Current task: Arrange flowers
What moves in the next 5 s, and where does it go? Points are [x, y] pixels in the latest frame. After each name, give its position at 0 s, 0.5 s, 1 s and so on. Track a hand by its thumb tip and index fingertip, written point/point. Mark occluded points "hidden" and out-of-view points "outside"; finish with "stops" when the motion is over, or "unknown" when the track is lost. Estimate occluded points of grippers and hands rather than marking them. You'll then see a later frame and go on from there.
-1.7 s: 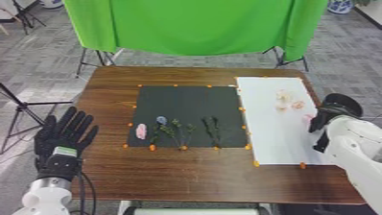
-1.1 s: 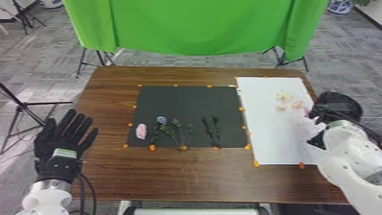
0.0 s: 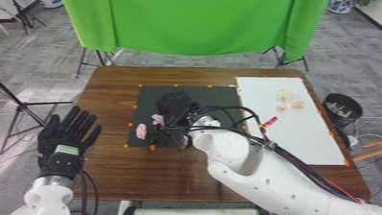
large pink five-petal flower: [159, 120] [165, 127] [170, 130] stops
small yellow-centred daisy: [281, 107] [281, 107] [281, 107] hidden [281, 107] [281, 107] hidden hidden hidden hidden [189, 135]
right robot hand: [167, 124]/[161, 116] [172, 128]/[166, 120] [196, 124]/[188, 116] [247, 107]/[237, 99] [292, 111]/[284, 110] [286, 115]/[282, 118] [264, 111]/[259, 113] [214, 98]/[208, 96] [188, 124]/[182, 120] [190, 127]/[183, 123] [220, 123]/[213, 120]

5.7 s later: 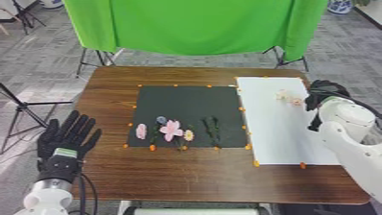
peach flower: [296, 102] [294, 105] [290, 110] [266, 113] [234, 115] [207, 116] [212, 116] [215, 118] [217, 119] [218, 118] [210, 118]
left robot hand: [54, 120]/[76, 111] [56, 121]/[78, 112] [58, 122]/[80, 113] [60, 120]/[81, 111] [61, 117]/[83, 108] [63, 115]/[84, 107] [63, 119]/[84, 110] [63, 121]/[84, 113] stops
right robot hand: [313, 107]/[307, 109] [303, 108]/[298, 110] [298, 112]/[293, 113] [273, 115]/[268, 115] [240, 118]/[235, 116] [212, 120]/[208, 115] [216, 120]/[211, 115] [219, 122]/[214, 116] [222, 122]/[217, 113] [223, 120]/[216, 113] [216, 120]/[210, 111]

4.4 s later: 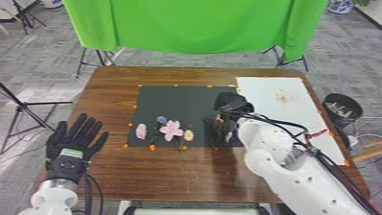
peach flower: [219, 118] [210, 117] [207, 121] [204, 119] stops
cream white flower: [284, 96] [284, 96] [284, 96] [284, 96] hidden [283, 96] [278, 99] [256, 107] [237, 122] [236, 126] [236, 126]
right robot hand: [224, 121]/[217, 113] [216, 119]/[209, 111] [215, 121]/[213, 109] [228, 112]/[229, 99] [279, 94]/[267, 90] [287, 96]/[278, 97] [281, 106]/[274, 108] [260, 111]/[249, 108] [235, 125]/[229, 115] [228, 126]/[222, 110] [214, 123]/[209, 110]

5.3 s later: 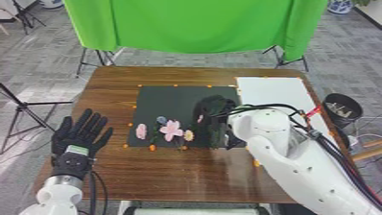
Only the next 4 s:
left robot hand: [67, 118]/[89, 110] [67, 117]/[89, 109] [67, 118]/[88, 110] [67, 116]/[88, 108] [56, 103]/[77, 95] [29, 96]/[53, 86] [6, 99]/[29, 88] [3, 97]/[19, 85] [0, 94]/[11, 82]
right robot hand: [203, 125]/[195, 117] [209, 123]/[201, 115] [213, 122]/[207, 113] [209, 108]/[213, 94] [246, 84]/[252, 64] [263, 83]/[268, 56] [250, 83]/[257, 54] [246, 83]/[252, 55] [244, 83]/[249, 55]

